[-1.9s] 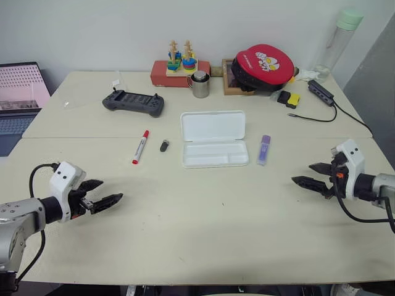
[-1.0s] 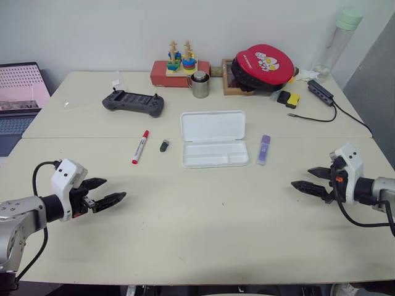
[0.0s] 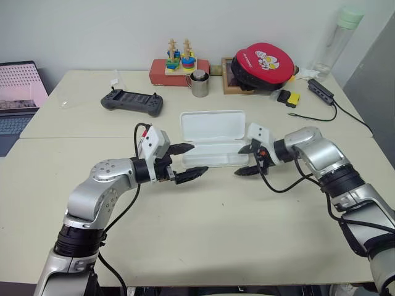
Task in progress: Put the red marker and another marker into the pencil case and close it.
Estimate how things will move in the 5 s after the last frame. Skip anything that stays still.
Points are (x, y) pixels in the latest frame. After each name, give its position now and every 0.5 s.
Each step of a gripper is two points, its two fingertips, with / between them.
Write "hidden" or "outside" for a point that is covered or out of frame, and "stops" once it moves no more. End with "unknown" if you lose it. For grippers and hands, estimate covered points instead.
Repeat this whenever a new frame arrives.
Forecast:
white plastic pencil case: (214, 139) (216, 139) (219, 138) (205, 158) (200, 164) stops
red and white marker: (141, 147) (141, 147) (141, 147) (141, 147) (141, 147) (141, 147) (141, 147) (135, 146) (134, 139) (196, 171) (197, 177)
left gripper: (194, 146)/(208, 168) (193, 146)/(207, 167) (192, 145)/(206, 167) (177, 160)/(191, 182) (162, 146)/(179, 164) (117, 136)/(139, 138) (114, 155)/(136, 155) (130, 155)/(141, 156) (128, 149)/(134, 150) (177, 170)/(180, 178) (182, 171)/(183, 180)
right gripper: (238, 152)/(234, 173) (234, 157)/(231, 170) (231, 161)/(229, 167) (224, 182)/(223, 186) (214, 188)/(215, 198) (210, 142)/(206, 167) (208, 128)/(202, 157) (208, 126)/(201, 155) (210, 126)/(202, 155) (234, 123)/(230, 154) (236, 135)/(231, 166)

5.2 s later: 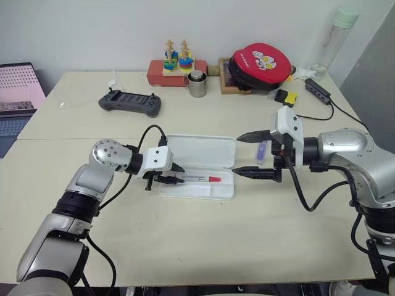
purple highlighter: (264, 150) (264, 150) (264, 150) (261, 149) (272, 111) (238, 126) (210, 157) (183, 189) stops
left gripper: (185, 171)/(185, 181) (210, 127)/(217, 157) (214, 113)/(227, 140) (216, 115)/(230, 142) (197, 123)/(210, 147) (174, 141)/(189, 165) (156, 154)/(171, 177) (138, 168)/(154, 189) (140, 160)/(156, 178) (145, 151)/(160, 165) (149, 141)/(163, 153)
right gripper: (236, 139)/(231, 170) (256, 129)/(242, 152) (269, 148)/(249, 151) (267, 153)/(257, 155) (278, 120)/(270, 125) (246, 131)/(239, 138) (220, 158)/(214, 166) (193, 184)/(189, 194) (193, 159)/(186, 178) (193, 131)/(183, 154) (193, 104)/(179, 131)

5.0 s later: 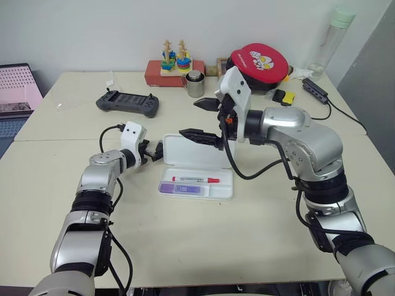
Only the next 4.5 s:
white plastic pencil case: (198, 166) (198, 166) (198, 166) (198, 166) (198, 166) (198, 166) (198, 166) (198, 166) (197, 174) (195, 181)
small black USB drive: (160, 147) (158, 146) (170, 141) (204, 146) (219, 183) (219, 186) (222, 190) (222, 190) hidden hidden
left gripper: (149, 141)/(163, 153) (154, 143)/(162, 147) (168, 141)/(173, 143) (204, 144)/(205, 149) (219, 180)/(220, 187) (220, 175)/(222, 190) (205, 149)/(215, 172) (151, 130)/(170, 144) (152, 142)/(168, 158) (152, 154)/(166, 173)
right gripper: (193, 104)/(179, 131) (196, 102)/(181, 129) (209, 111)/(197, 140) (234, 137)/(228, 168) (239, 157)/(234, 190) (238, 155)/(232, 186) (235, 138)/(228, 164) (223, 112)/(221, 116) (216, 144)/(214, 148) (208, 176)/(207, 179)

